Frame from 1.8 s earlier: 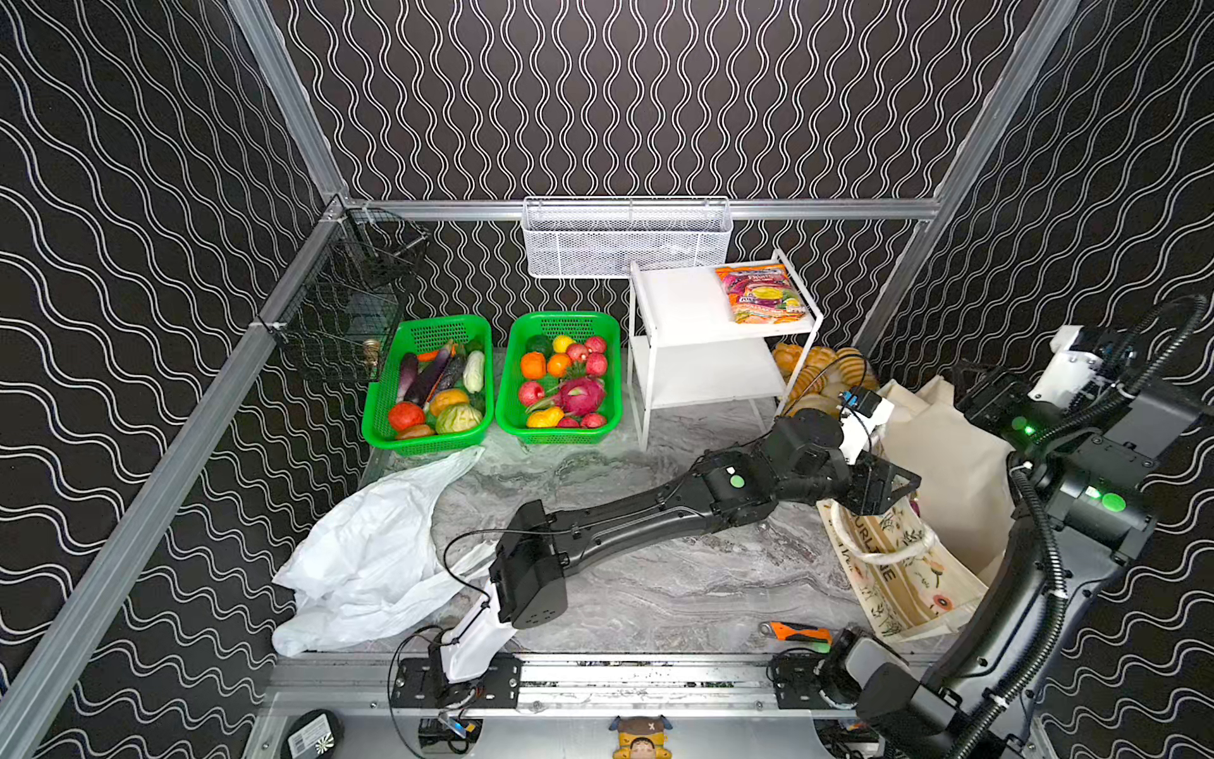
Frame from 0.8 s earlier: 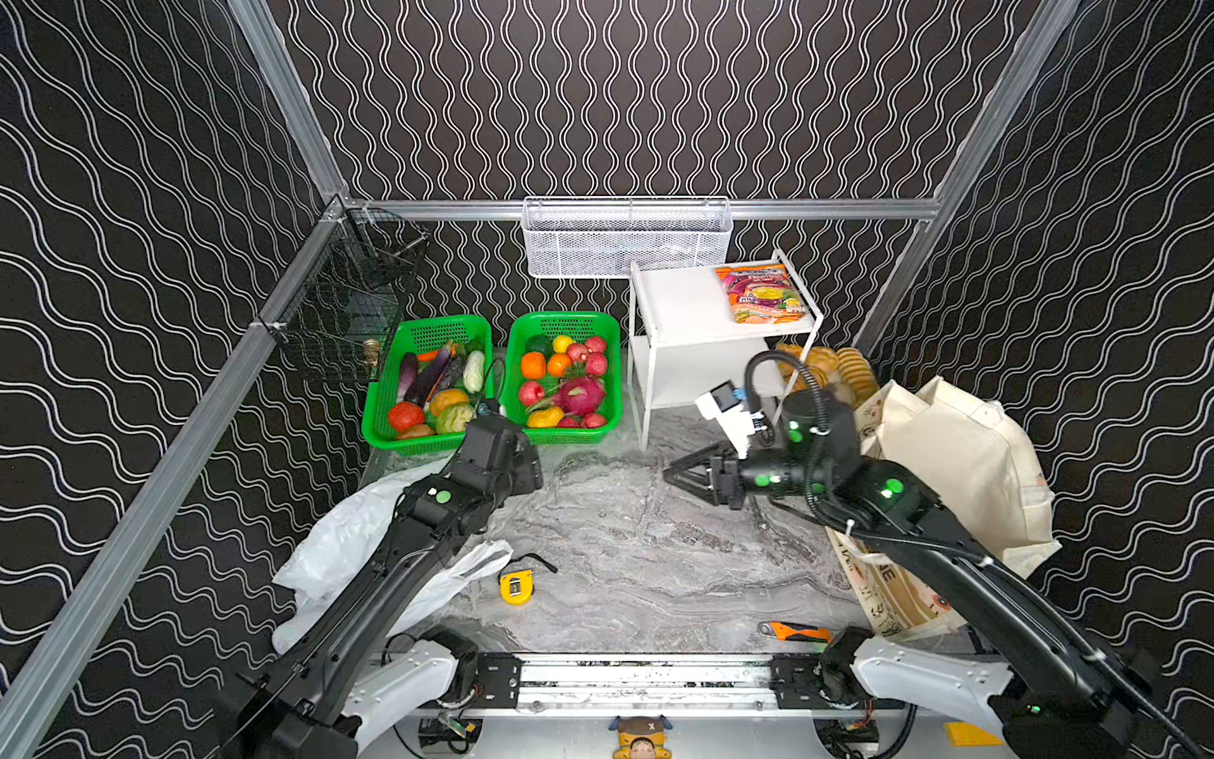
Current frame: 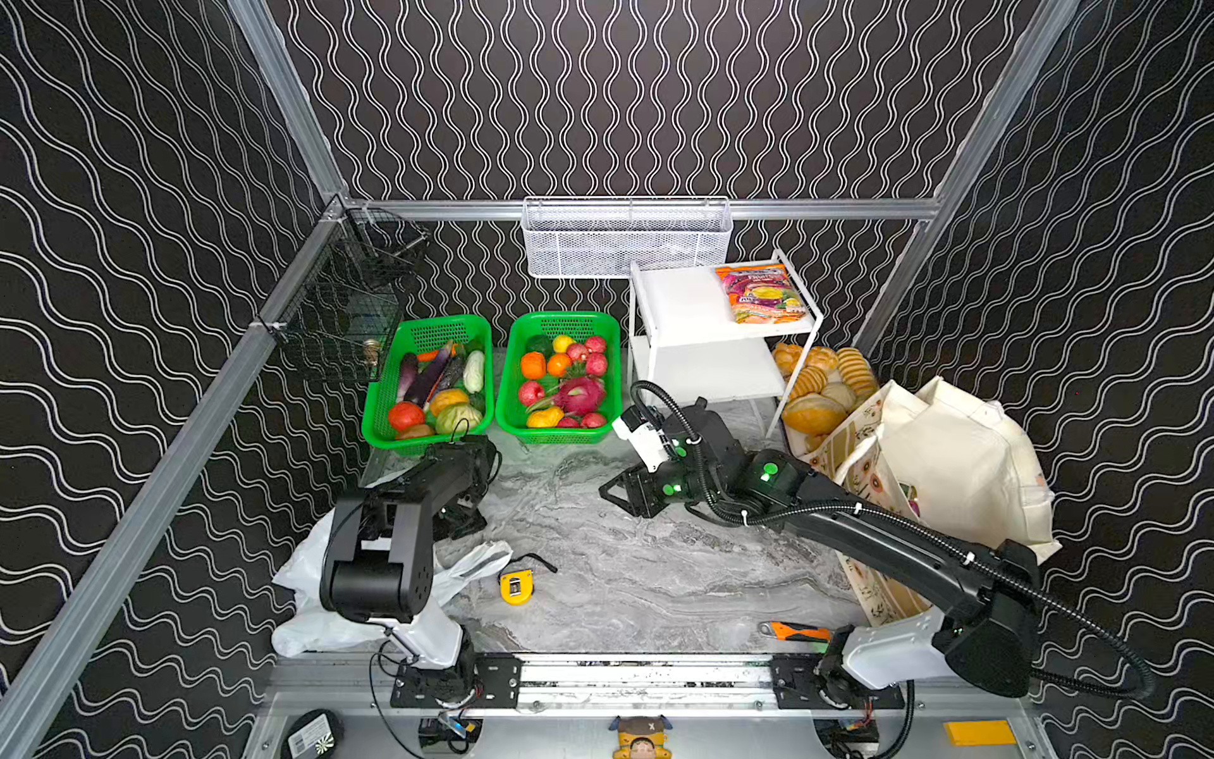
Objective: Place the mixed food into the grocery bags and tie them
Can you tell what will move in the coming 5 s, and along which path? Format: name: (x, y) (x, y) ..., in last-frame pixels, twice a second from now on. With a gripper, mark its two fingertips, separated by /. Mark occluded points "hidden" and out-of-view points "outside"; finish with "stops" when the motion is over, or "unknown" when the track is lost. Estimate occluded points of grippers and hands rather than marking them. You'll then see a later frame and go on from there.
white plastic bag: (376, 558) (374, 562) (374, 564) (380, 556) (424, 541) (493, 535) (514, 543) (532, 538) (557, 524) (609, 489) (636, 479)
left gripper: (486, 520)/(463, 533) (481, 511)/(456, 535) (485, 520)/(457, 545) (491, 547)/(460, 579) (529, 540)/(493, 574) (580, 523)/(532, 545) (589, 505)/(558, 513) (595, 501)/(568, 507) (601, 494)/(580, 502) (614, 468)/(608, 487) (633, 464)/(629, 481)
right gripper: (599, 488)/(601, 495) (605, 491)/(607, 498) (607, 490)/(609, 498) (610, 492)/(611, 500) (611, 493)/(613, 501) (633, 493)/(635, 501) (632, 497)/(634, 503) (643, 497)/(644, 504) (656, 497)/(658, 504) (659, 500)/(661, 505) (642, 479)/(643, 486)

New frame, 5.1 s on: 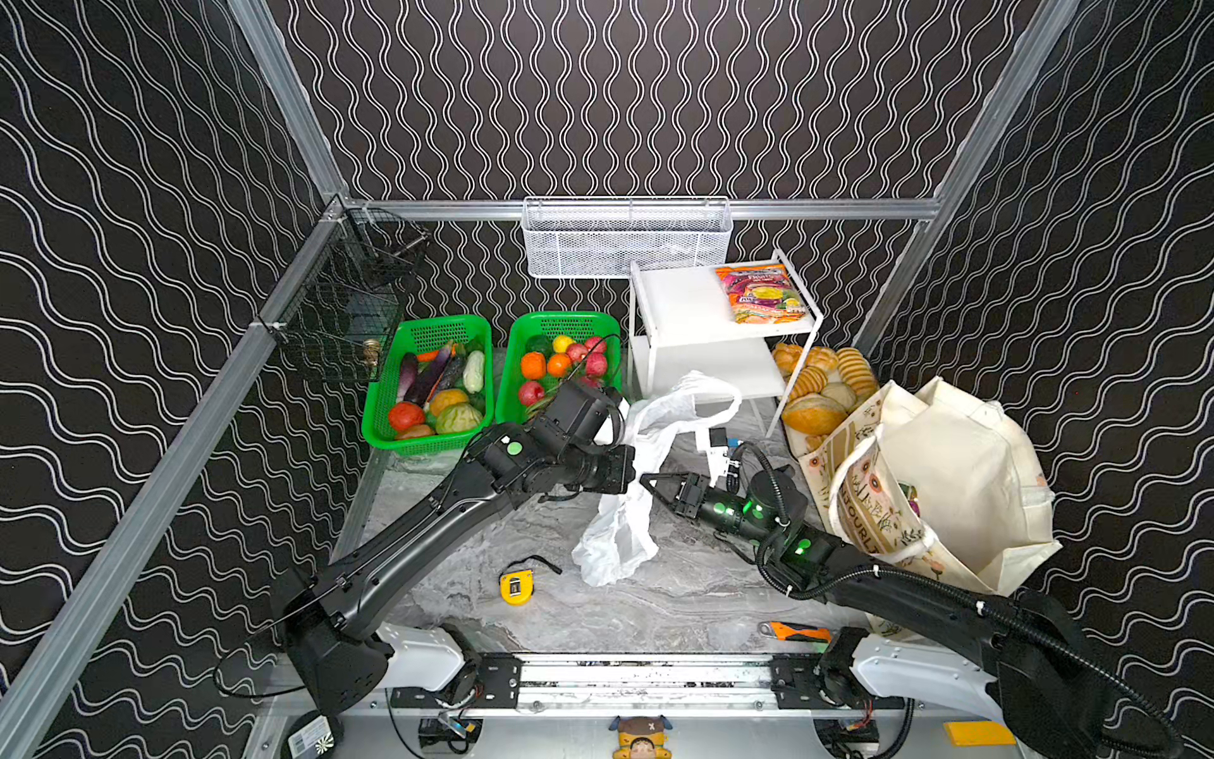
white plastic bag: (639, 478) (650, 486) (653, 492) (654, 495) (659, 488) (672, 489) (674, 492) (677, 492) (682, 491) (685, 490) (664, 484)
green fruit basket: (560, 378) (560, 378) (560, 378) (560, 378) (560, 378) (560, 378) (560, 378) (559, 385) (558, 396) (558, 406) (558, 406)
pink dragon fruit: hidden hidden (577, 397) (577, 397) (577, 397) (577, 397) (579, 395) (582, 400) (582, 409) (582, 417) (584, 421)
yellow mango: hidden hidden hidden hidden hidden (544, 417) (544, 417) (543, 426) (542, 441) (541, 454) (541, 455)
left gripper: (635, 463)/(632, 480) (630, 459)/(623, 476) (645, 460)/(636, 477) (620, 466)/(614, 481) (587, 470)/(583, 484) (580, 436)/(575, 459) (579, 396)/(573, 425) (584, 392)/(575, 422) (590, 402)/(575, 433) (598, 412)/(575, 442) (605, 425)/(579, 444)
right gripper: (639, 476)/(641, 484) (658, 475)/(660, 483) (665, 476)/(667, 483) (695, 476)/(697, 487) (719, 466)/(721, 480) (707, 461)/(710, 471) (698, 459)/(702, 469) (695, 459)/(699, 468) stops

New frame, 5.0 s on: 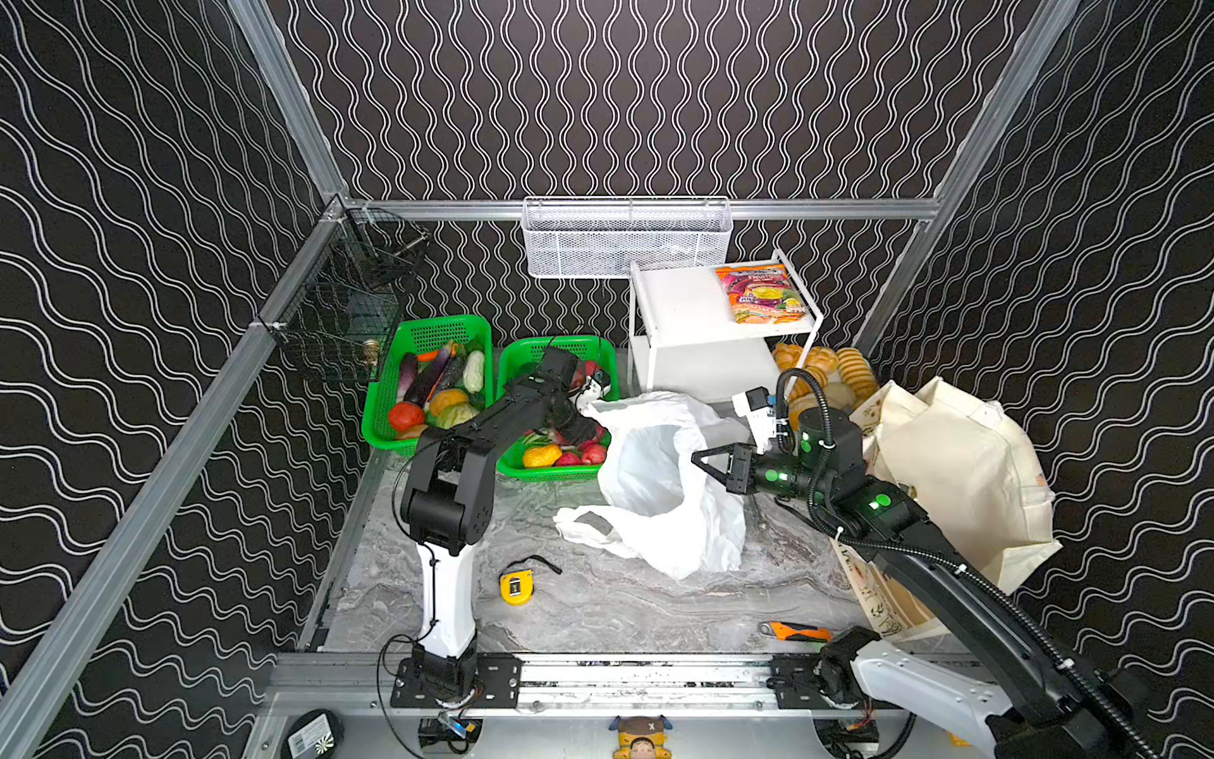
white plastic bag: (664, 484) (687, 493) (683, 499) (680, 505) (679, 506) (675, 509) (647, 512) (643, 521) (669, 526) (710, 535) (717, 543)
pink dragon fruit: (584, 421) (567, 397) (600, 434) (633, 471) (642, 477) (640, 472) (624, 450) (629, 459) (649, 471) (689, 487) (683, 496)
left gripper: (605, 425)/(579, 444) (579, 398)/(560, 425) (609, 430)/(595, 455) (639, 461)/(630, 485) (650, 467)/(641, 488) (652, 462)/(642, 481) (643, 438)/(630, 463) (642, 445)/(630, 469) (663, 459)/(651, 480) (710, 474)/(698, 498) (722, 469)/(705, 498)
right gripper: (690, 454)/(692, 461) (700, 452)/(702, 459) (695, 456)/(697, 464) (690, 460)/(691, 468) (684, 456)/(686, 464) (671, 454)/(673, 462) (647, 454)/(649, 461) (661, 461)/(663, 468) (691, 462)/(692, 470) (720, 466)/(720, 473) (723, 468)/(723, 476)

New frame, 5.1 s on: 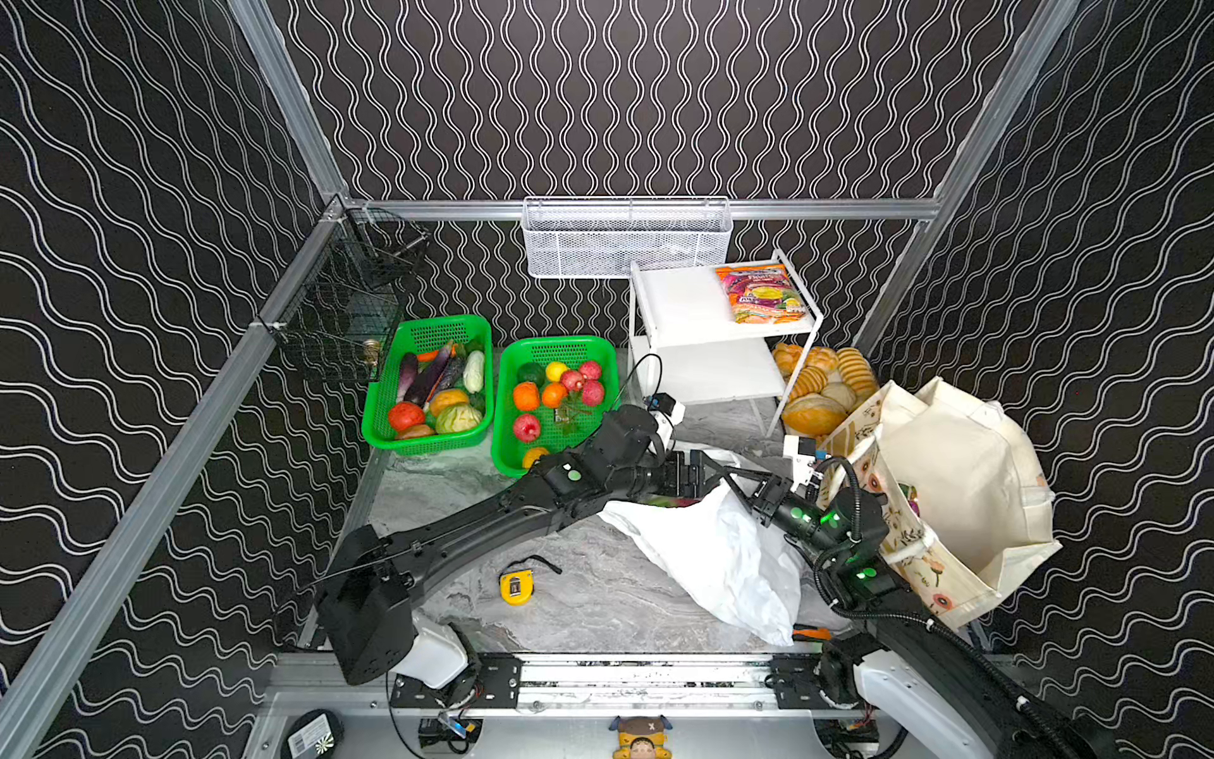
white plastic bag: (717, 545) (712, 547) (710, 547) (706, 544) (707, 542) (709, 537) (717, 526) (725, 520) (719, 523) (725, 525) (715, 521)
left gripper: (723, 467)/(704, 497) (675, 458)/(659, 494) (620, 459)/(609, 491) (590, 480)/(583, 502) (608, 504)/(603, 528) (620, 521)/(615, 545) (632, 516)/(629, 537) (641, 520)/(637, 537) (642, 543)/(636, 564) (658, 548)/(650, 569) (650, 536)/(642, 560)
right gripper: (723, 469)/(723, 476) (719, 465)/(719, 472) (716, 464)/(716, 472) (715, 462)/(715, 470) (715, 457)/(715, 465) (718, 454)/(718, 461) (728, 441)/(727, 449) stops

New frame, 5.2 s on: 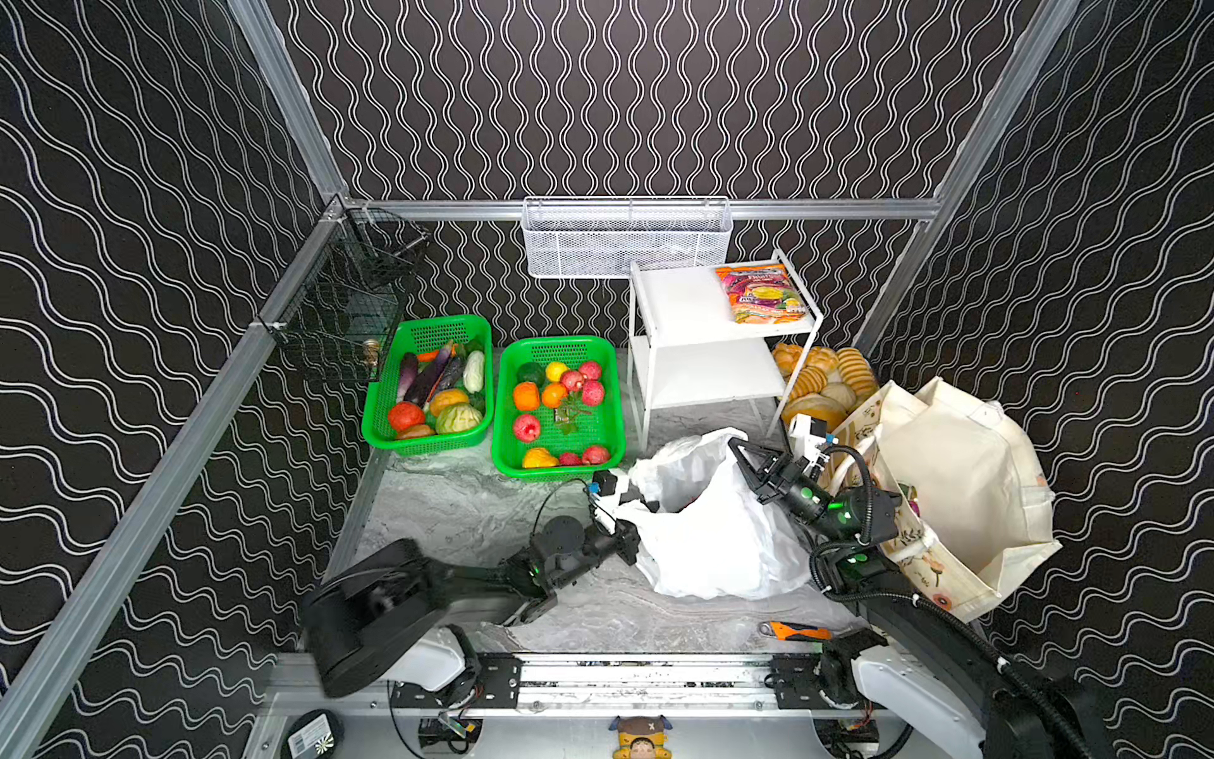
white plastic bag: (709, 518) (678, 491) (668, 475) stops
yellow mango: (539, 457) hidden (539, 457) (539, 457) (539, 457) (539, 457) (539, 457) (538, 458) (537, 458) (535, 459) (552, 435)
left gripper: (643, 529)/(635, 554) (655, 454)/(639, 486) (647, 414)/(639, 432) (664, 410)/(655, 426) (662, 401)/(653, 416) (656, 400)/(647, 417) (623, 405)/(611, 428) (555, 401)/(544, 425) (554, 420)/(532, 437) (552, 439)/(521, 449) (568, 417)/(544, 432)
right gripper: (730, 438)/(728, 446) (723, 439)/(721, 446) (725, 442)/(724, 450) (704, 449)/(705, 457) (703, 457)/(705, 464) (714, 460)/(716, 467) (723, 452)/(725, 460) stops

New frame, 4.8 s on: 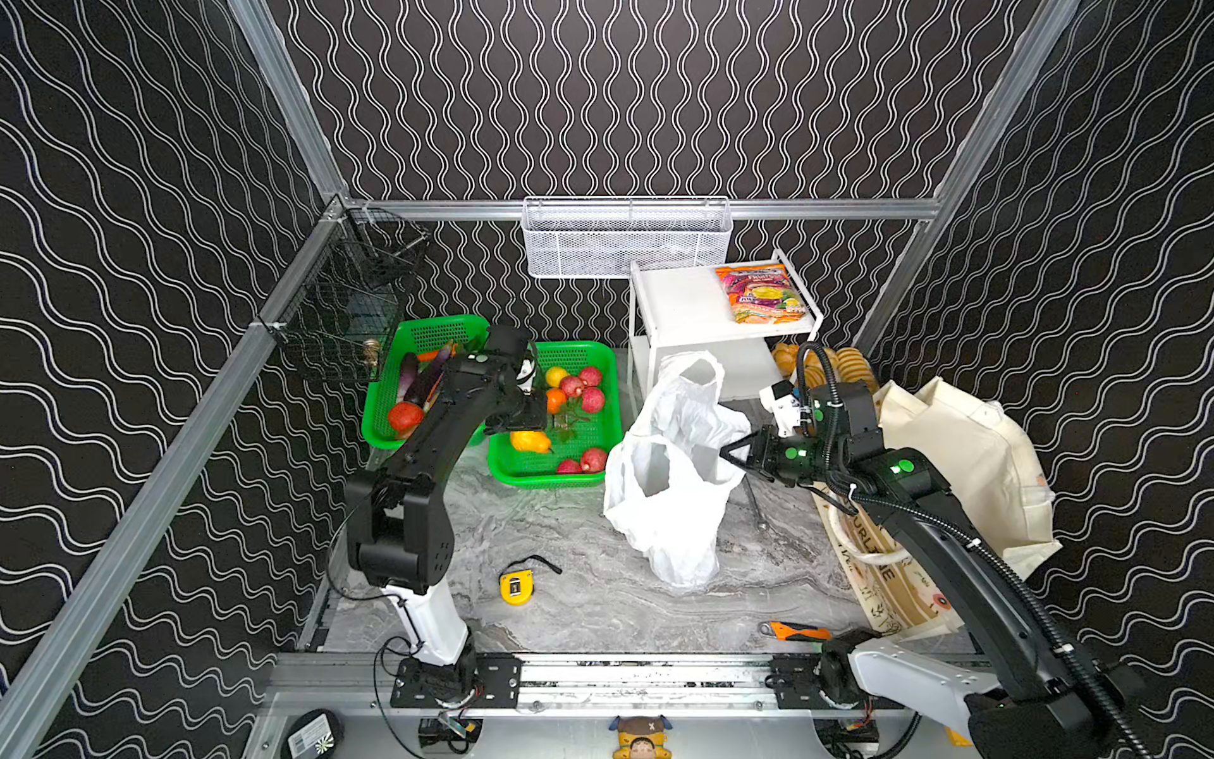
yellow mango: (529, 440) (599, 424) (657, 441) (678, 478) hidden hidden hidden hidden hidden hidden hidden
orange: hidden hidden (524, 400) (524, 400) hidden hidden (524, 404) hidden hidden (569, 399) (615, 423)
left gripper: (546, 423)/(516, 435) (613, 404)/(601, 427) (671, 422)/(656, 448) (675, 427)/(654, 461) (619, 417)/(605, 450) (556, 397)/(548, 421) (548, 395)/(523, 409) (546, 402)/(515, 411) (545, 387)/(516, 401) (581, 405)/(568, 427) (630, 438)/(609, 455)

